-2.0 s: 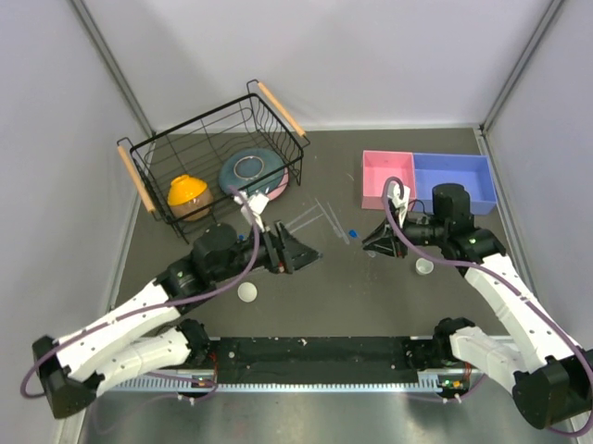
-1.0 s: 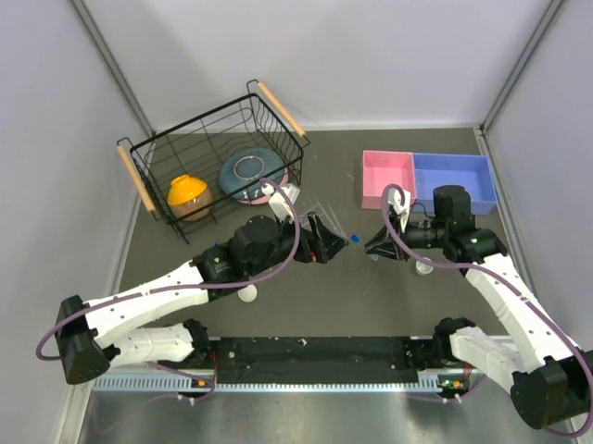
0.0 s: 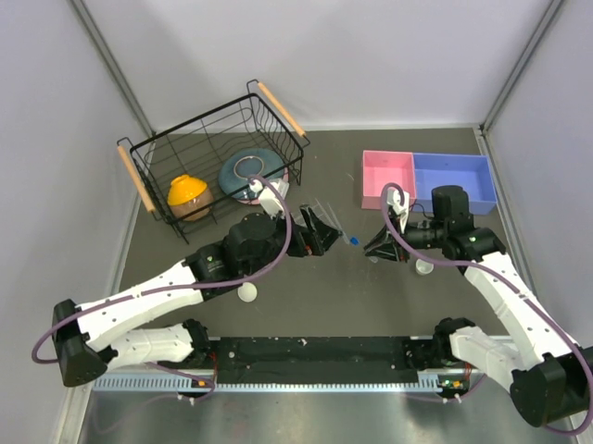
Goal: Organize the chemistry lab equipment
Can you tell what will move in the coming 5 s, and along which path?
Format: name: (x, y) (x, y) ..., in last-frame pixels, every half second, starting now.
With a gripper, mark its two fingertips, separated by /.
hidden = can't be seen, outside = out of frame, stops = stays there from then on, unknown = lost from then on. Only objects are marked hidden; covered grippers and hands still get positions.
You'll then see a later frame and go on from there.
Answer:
blue-capped test tube: (364, 251) (363, 252) (363, 253) (363, 253) (363, 253) (344, 253) hidden hidden hidden hidden hidden
robot's left gripper: (314, 231)/(340, 231) (316, 229)/(343, 230) (327, 229)/(354, 231) (345, 238)/(364, 239) (360, 243)/(360, 243) (324, 239)/(324, 239) (235, 235)/(235, 235) (220, 244)/(220, 244) (220, 247)/(220, 247) (218, 252)/(223, 251) (209, 252)/(232, 245)
robot's right gripper: (364, 250)/(364, 249) (363, 252)/(364, 251) (363, 253)/(363, 251) (363, 253)/(363, 251) (364, 253)/(364, 252) (363, 264)/(366, 240) (363, 262)/(368, 238) stops

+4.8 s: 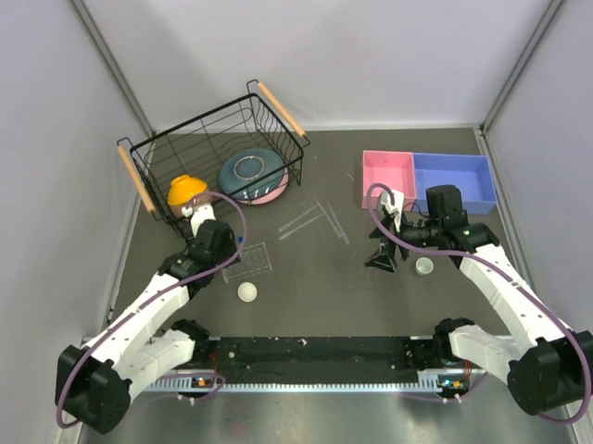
clear plastic pipette: (338, 225) (338, 225) (338, 225) (338, 225) (338, 224) (338, 223) (349, 206) (361, 185) (374, 164) hidden hidden
clear plastic pipette: (329, 219) (329, 219) (329, 219) (329, 219) (329, 219) (329, 219) (325, 222) (320, 226) (315, 229) stops
clear plastic pipette: (300, 227) (300, 227) (300, 227) (300, 227) (300, 227) (300, 227) (297, 229) (292, 232) (288, 236) stops
robot's left gripper: (211, 257)/(231, 250) (205, 239)/(237, 232) (211, 242)/(242, 245) (210, 242)/(241, 247) stops
robot's right gripper: (364, 261)/(369, 237) (367, 258)/(376, 231) (360, 250)/(370, 231) (346, 240)/(357, 226) (343, 239)/(351, 231) (347, 240)/(350, 237) (351, 237)/(351, 237) (351, 229)/(351, 229) (388, 200)/(388, 200) (396, 186)/(397, 186) (394, 185)/(401, 182)

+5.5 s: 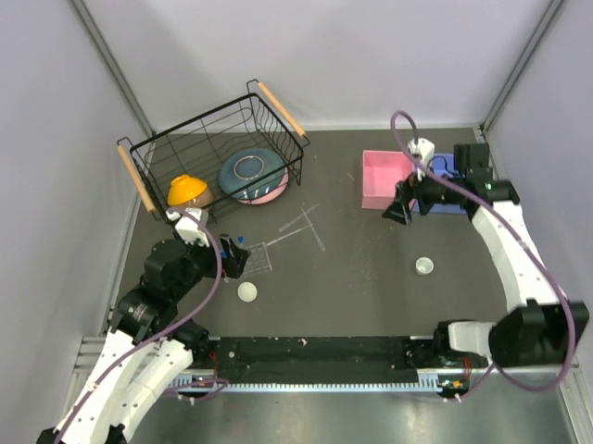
clear plastic pipette: (315, 229) (315, 229) (315, 229) (315, 229) (315, 229) (315, 229) (314, 231) (311, 235) (315, 238) (327, 240) (338, 243)
robot's left gripper: (218, 247)/(248, 251) (252, 252)/(278, 245) (274, 239)/(306, 232) (300, 237)/(330, 234) (300, 241)/(329, 240) (305, 242)/(329, 240) (311, 238)/(323, 237) (315, 241)/(315, 241) (310, 247)/(310, 247) (323, 250)/(323, 250) (336, 255)/(336, 255)
robot's right gripper: (382, 214)/(398, 196) (384, 235)/(404, 215) (385, 231)/(406, 211) (386, 230)/(406, 211) (386, 230)/(407, 210) (386, 230)/(407, 210) (386, 230)/(407, 210) (386, 230)/(407, 210) (383, 233)/(402, 213) (377, 239)/(390, 220) (374, 244)/(383, 225)

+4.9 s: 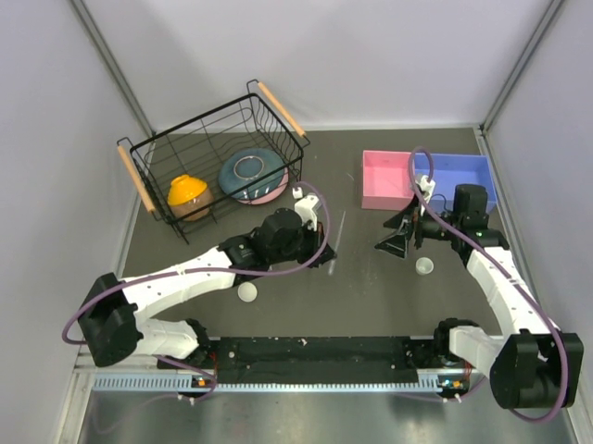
clear plastic pipette: (337, 243) (344, 245) (350, 246) (360, 243) (369, 241) (371, 241) (386, 208) (402, 157) (390, 159) (376, 165) (372, 166)
robot's left gripper: (335, 254)/(335, 254) (343, 255)/(343, 255) (349, 257)/(349, 257) (359, 254)/(359, 254) (369, 250)/(369, 250) (357, 245)/(376, 251) (268, 237)/(297, 247) (239, 266)/(267, 272) (237, 269)/(265, 276) (239, 269)/(268, 276) (257, 254)/(289, 267)
robot's right gripper: (374, 243)/(384, 224) (372, 239)/(379, 223) (371, 234)/(378, 221) (370, 228)/(375, 220) (369, 225)/(371, 223) (367, 229)/(367, 229) (383, 201)/(383, 201) (401, 141)/(401, 141) (396, 142)/(396, 142) (384, 162)/(399, 158) (380, 208)/(396, 190)

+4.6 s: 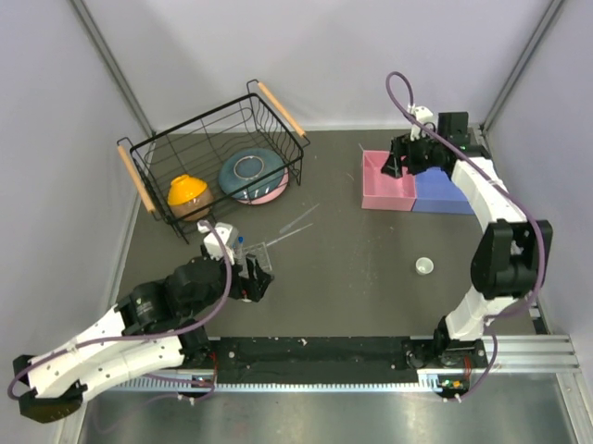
clear plastic pipette: (287, 236) (287, 236) hidden (287, 236) (287, 236) (287, 236) (287, 236) (287, 236) (287, 236) (291, 240) (300, 250)
robot's left gripper: (242, 267)/(272, 276) (263, 250)/(294, 265) (270, 237)/(298, 252) (279, 229)/(306, 244) (279, 229)/(304, 245) (280, 228)/(305, 245) (281, 229)/(304, 245) (286, 221)/(300, 231) (290, 215)/(299, 222) (290, 220)/(296, 224) (294, 224)/(294, 224)
robot's right gripper: (382, 170)/(399, 164) (379, 228)/(393, 207) (382, 239)/(396, 217) stops

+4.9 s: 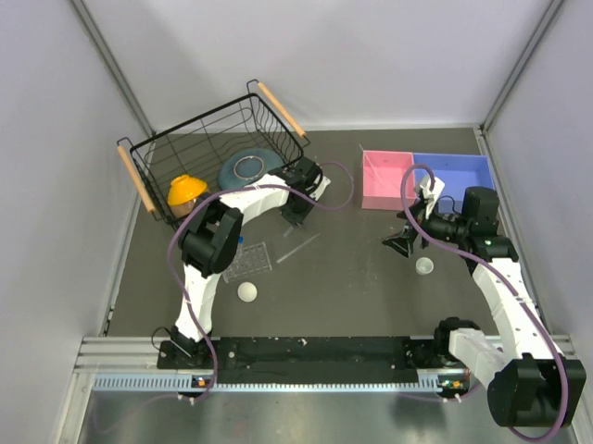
clear plastic pipette: (300, 218) (304, 211) (308, 216) (315, 226) (328, 228) (341, 233) (348, 237) (351, 237) (354, 238) (359, 238) (366, 237)
clear plastic pipette: (297, 248) (318, 265) (337, 271) (353, 272) stops
robot's left gripper: (294, 224)/(294, 224) (299, 216)/(299, 216) (303, 222)/(303, 222) (313, 232)/(313, 232) (328, 237)/(328, 237) (339, 242)/(339, 242) (346, 246)/(346, 246) (348, 246)/(348, 246) (352, 247)/(352, 247) (357, 246)/(357, 246) (367, 245)/(367, 245)
robot's right gripper: (382, 239)/(397, 215) (382, 239)/(397, 215) (381, 240)/(395, 216) (379, 242)/(391, 219) (377, 243)/(387, 221) (376, 241)/(384, 220) (374, 237)/(382, 219) (373, 237)/(380, 219) (372, 234)/(378, 220) (369, 232)/(374, 219) (366, 228)/(369, 223)

